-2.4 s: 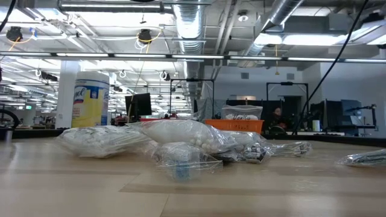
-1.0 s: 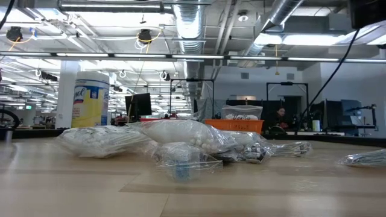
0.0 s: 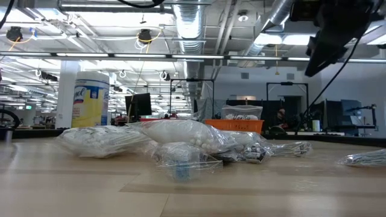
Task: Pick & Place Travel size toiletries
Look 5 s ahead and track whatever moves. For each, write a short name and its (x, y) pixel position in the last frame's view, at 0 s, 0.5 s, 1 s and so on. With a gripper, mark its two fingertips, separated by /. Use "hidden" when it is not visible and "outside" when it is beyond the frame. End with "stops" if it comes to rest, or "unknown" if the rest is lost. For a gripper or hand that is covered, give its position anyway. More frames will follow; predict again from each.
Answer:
clear bag of cotton swabs: (184, 136) (184, 136) (184, 136) (184, 136) (184, 136) (184, 136) (184, 136) (185, 136) (196, 141) (206, 145) (207, 145)
wrapped blue-bristled toothbrush: (184, 161) (184, 161) (184, 161) (184, 161) (184, 161) (184, 161) (184, 161) (184, 161) (188, 165) (192, 169) (192, 169)
robot's left gripper: outside outside outside outside (178, 68)/(178, 60) (179, 106)/(180, 105) (189, 123)/(190, 123) (171, 137)/(171, 137) (157, 132)/(157, 132) (179, 103)/(179, 103) (181, 109)/(181, 109)
robot's right gripper: (310, 68)/(306, 76) (278, 61)/(275, 67) (250, 50)/(248, 55) (241, 68)/(240, 71) (226, 88)/(226, 90) (219, 79)/(219, 81) (216, 76)/(216, 78) (218, 79)/(218, 80) (218, 79)/(218, 81) (223, 78)/(220, 81) (231, 83)/(228, 85)

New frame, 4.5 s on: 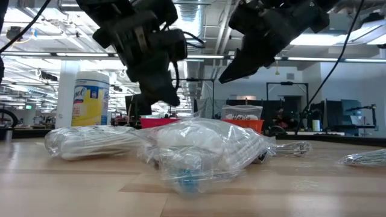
clear bag of white sticks: (96, 142) (96, 142) (96, 142) (83, 143) (83, 143) (74, 143) (53, 145) stops
clear bag of cotton swabs: (206, 145) (207, 145) (211, 146) (216, 151) (216, 151) (218, 150) (222, 149) stops
wrapped blue-bristled toothbrush: (192, 169) (192, 169) (192, 169) (197, 172) (197, 172) (201, 175) (211, 180) stops
wrapped toothbrush and toothpaste kit: (160, 154) (160, 154) (160, 154) (157, 156) (157, 156) (155, 156) (150, 156) stops
small white toiletry packet: (249, 145) (250, 145) (255, 145) (269, 145) (270, 145) (273, 145) (276, 145) stops
robot's left gripper: (179, 103)/(179, 103) (181, 109)/(181, 109) (165, 140)/(165, 140) (139, 150)/(139, 150) (172, 117)/(172, 117) (183, 148)/(183, 147) (160, 136)/(160, 136) (177, 115)/(177, 115) (163, 145)/(163, 145) (187, 136)/(187, 136) (162, 145)/(162, 145)
robot's right gripper: (223, 78)/(220, 81) (231, 83)/(228, 85) (239, 139)/(239, 139) (267, 135)/(267, 135) (234, 87)/(234, 87) (226, 85)/(226, 85) (225, 86)/(225, 86) (223, 86)/(223, 86) (224, 86)/(224, 86) (226, 88)/(226, 88) (228, 90)/(228, 90)

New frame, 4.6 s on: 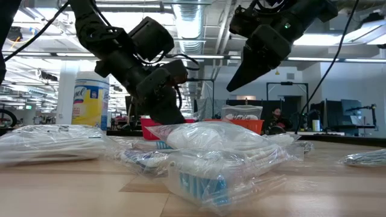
robot's left gripper: (190, 133)/(190, 133) (158, 147)/(158, 147) (148, 138)/(148, 138) (140, 131)/(140, 131) (155, 145)/(155, 145) (168, 140)/(168, 140) (169, 139)/(169, 139) (176, 133)/(176, 133) (176, 134)/(176, 134) (169, 139)/(169, 139) (189, 140)/(189, 140)
robot's right gripper: (228, 90)/(228, 90) (228, 90)/(228, 90) (226, 88)/(226, 88) (209, 80)/(209, 80) (199, 102)/(199, 102) (199, 103)/(199, 103) (199, 102)/(199, 102) (200, 101)/(200, 101) (194, 78)/(194, 78) (224, 64)/(224, 64) (221, 74)/(221, 74)

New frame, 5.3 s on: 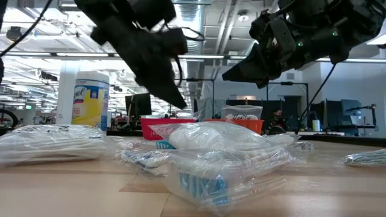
robot's left gripper: (182, 107)/(182, 107) (138, 138)/(138, 138) (143, 148)/(143, 148) (161, 134)/(161, 134) (161, 135)/(161, 135) (167, 131)/(167, 131) (169, 129)/(169, 129) (166, 140)/(166, 140) (169, 140)/(169, 140) (165, 148)/(165, 148) (164, 154)/(164, 154)
robot's right gripper: (222, 78)/(222, 78) (221, 79)/(221, 82) (219, 76)/(219, 84) (221, 85)/(222, 92) (219, 88)/(220, 91) (207, 106)/(205, 111) (207, 129)/(208, 128) (207, 131)/(207, 130) (210, 134)/(210, 133) (210, 133)/(209, 133) (213, 135)/(212, 135)

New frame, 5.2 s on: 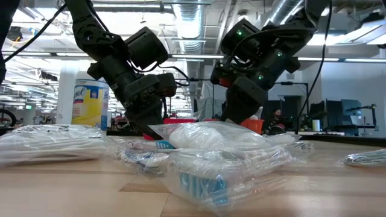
small white toiletry packet: (276, 145) (276, 145) (276, 145) (284, 145) (287, 145) stops
comb in clear wrapper: hidden hidden hidden hidden hidden (298, 53) (332, 19) hidden hidden hidden hidden
robot's left gripper: (164, 154)/(164, 154) (164, 154)/(164, 154) (165, 153)/(165, 153) (165, 138)/(165, 138) (160, 26)/(160, 26) (160, 13)/(160, 13) (165, 5)/(165, 4) outside outside outside outside
robot's right gripper: (213, 137)/(211, 137) (206, 154)/(205, 152) (208, 156)/(206, 154) (208, 149)/(208, 148) (221, 91)/(221, 91) (285, 66)/(284, 66) (365, 37)/(364, 38) outside outside outside outside

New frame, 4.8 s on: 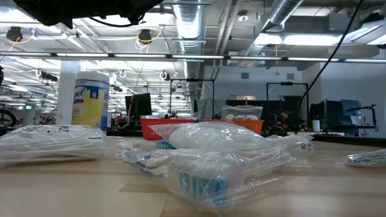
robot's left gripper: outside (173, 7)/(173, 7) (180, 20)/(180, 20) (173, 33)/(173, 33) (191, 87)/(191, 87) (200, 131)/(200, 131) (197, 136)/(197, 136) (203, 133)/(202, 133) (204, 147)/(204, 147) (194, 150)/(195, 150) (200, 121)/(200, 121)
robot's right gripper: outside outside outside outside (272, 1)/(270, 6) (244, 53)/(245, 53) (238, 65)/(239, 65) stops

